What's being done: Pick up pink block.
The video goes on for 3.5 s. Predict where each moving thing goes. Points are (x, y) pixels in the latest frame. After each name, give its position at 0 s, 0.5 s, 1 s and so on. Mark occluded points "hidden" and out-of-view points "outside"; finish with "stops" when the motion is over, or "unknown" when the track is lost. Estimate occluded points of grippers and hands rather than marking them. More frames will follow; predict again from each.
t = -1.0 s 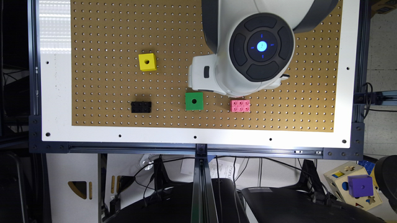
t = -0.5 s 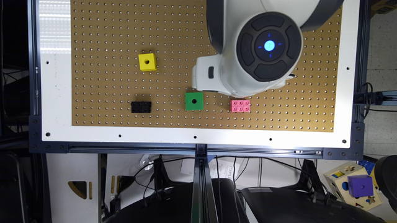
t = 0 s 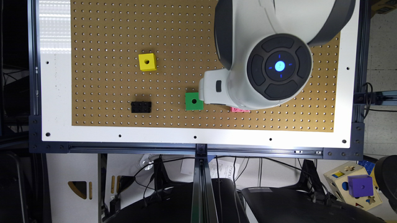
gripper: (235, 96) (240, 101) (240, 101) (242, 104) (242, 109) (241, 109) (242, 110) (246, 110)

